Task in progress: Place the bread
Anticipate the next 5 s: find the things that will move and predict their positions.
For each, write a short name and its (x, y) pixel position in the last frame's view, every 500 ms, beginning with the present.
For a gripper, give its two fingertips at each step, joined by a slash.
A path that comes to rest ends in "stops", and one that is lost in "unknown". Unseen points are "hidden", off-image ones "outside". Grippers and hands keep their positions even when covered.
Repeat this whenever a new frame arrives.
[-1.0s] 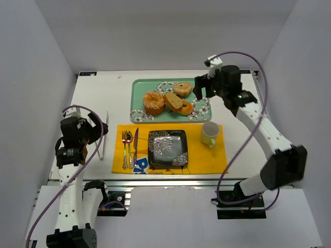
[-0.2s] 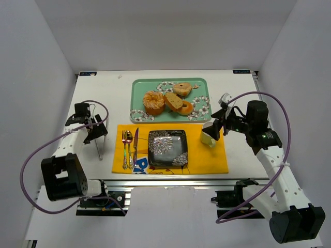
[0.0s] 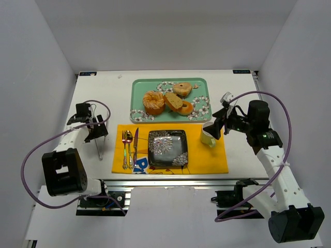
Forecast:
metal tongs: (101, 135) (101, 134) (103, 128) (125, 101) (171, 102) (181, 110) (182, 108) (182, 109) (181, 111) (181, 110) (182, 100)
glazed orange bagel: (184, 107) (184, 107) (184, 107) (184, 107) (184, 107) (184, 107) (184, 107) (184, 108) (185, 108) (187, 106) (189, 95)
robot's left gripper: (90, 141)/(104, 136) (94, 143)/(108, 139) (101, 138)/(103, 138) (124, 108)/(131, 106) (167, 105)/(174, 105) (179, 110)/(187, 114) (176, 112)/(183, 117) (174, 112)/(182, 117) (174, 114)/(180, 118) (176, 115)/(179, 117) (179, 104)/(182, 105)
robot's right gripper: (203, 128)/(212, 115) (205, 126)/(214, 114) (207, 124)/(216, 113) (208, 124)/(218, 113) (213, 121)/(224, 111) (216, 122)/(227, 112) stops

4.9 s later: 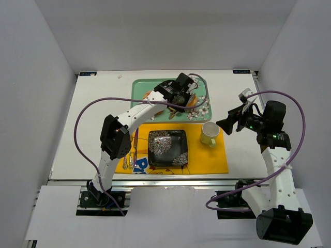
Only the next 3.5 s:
metal tongs: (183, 105) (176, 98) (158, 135) (153, 153) (152, 150) (117, 130) (102, 133) (102, 135)
glazed orange bagel: (189, 101) (186, 90) (173, 127) (170, 146) (169, 150) stops
robot's left gripper: (179, 108)/(182, 110) (177, 92)/(180, 92) (154, 132)/(157, 133) (154, 160)/(157, 161) (148, 153)/(156, 155) (122, 131)/(128, 131) (97, 138)/(104, 136) (95, 139)/(108, 137)
robot's right gripper: (216, 122)/(228, 112) (216, 122)/(228, 112) (216, 122)/(227, 112) (215, 122)/(226, 112) (215, 123)/(226, 112) (215, 123)/(225, 113) (214, 125)/(223, 114) (213, 130)/(222, 118)

